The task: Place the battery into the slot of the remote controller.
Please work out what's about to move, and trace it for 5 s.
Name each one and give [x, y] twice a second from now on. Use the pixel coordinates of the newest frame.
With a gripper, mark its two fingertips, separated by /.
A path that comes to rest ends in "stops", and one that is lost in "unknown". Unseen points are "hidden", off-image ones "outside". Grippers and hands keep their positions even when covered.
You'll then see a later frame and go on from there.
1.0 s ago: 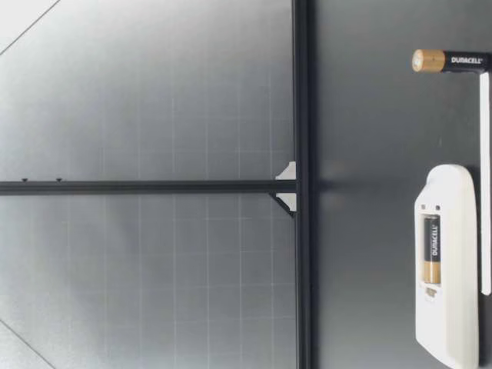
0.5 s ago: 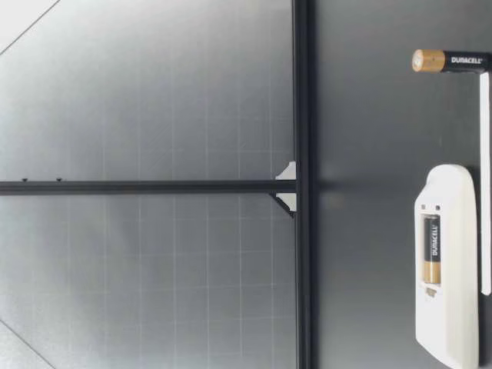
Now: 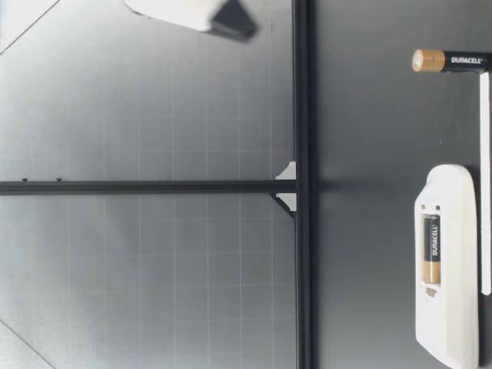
black and copper Duracell battery: [452, 62] [452, 62] [452, 62] [452, 62] [452, 62] [407, 107] [363, 153] [338, 195] [387, 219] [410, 230] [422, 241]
robot's left gripper: outside outside outside outside outside outside outside [343, 362]/[343, 362] [394, 352]/[394, 352] [402, 346]/[402, 346] [403, 347]/[403, 347]
robot's right gripper: [213, 21]/[213, 21] [321, 20]/[303, 38] [381, 40]/[347, 60] [424, 45]/[382, 64] [424, 50]/[398, 61] [419, 50]/[406, 57] [311, 121]/[305, 123] [307, 175]/[301, 173] [359, 202]/[350, 199] [380, 210]/[371, 207] [395, 224]/[384, 221]

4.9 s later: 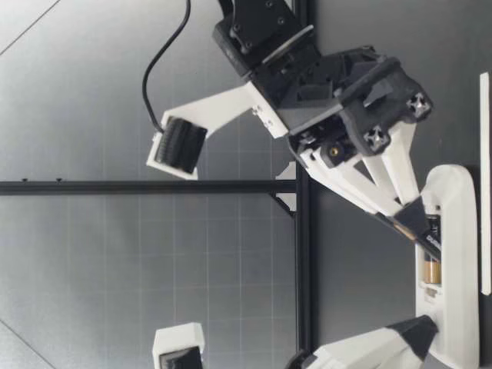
black and copper Duracell battery: [419, 240] [431, 245] [435, 243] [434, 242] [435, 243] [435, 244] [436, 247] [437, 249] stops
robot's left gripper: [403, 347]/[403, 347] [403, 347]/[403, 347] [403, 347]/[403, 347] [405, 351]/[405, 351] [404, 351]/[404, 351] [404, 351]/[404, 351] [404, 351]/[404, 351] [392, 337]/[392, 337] [380, 270]/[380, 270] [405, 250]/[405, 250] [265, 254]/[265, 254]
robot's right gripper: [395, 221]/[384, 218] [412, 218]/[398, 214] [386, 228]/[362, 212] [327, 188]/[335, 180] [377, 189]/[378, 187] [389, 201]/[390, 199] [409, 210]/[410, 208] [371, 185]/[372, 183] [351, 150]/[351, 149] [355, 142]/[355, 140] [241, 152]/[241, 152]

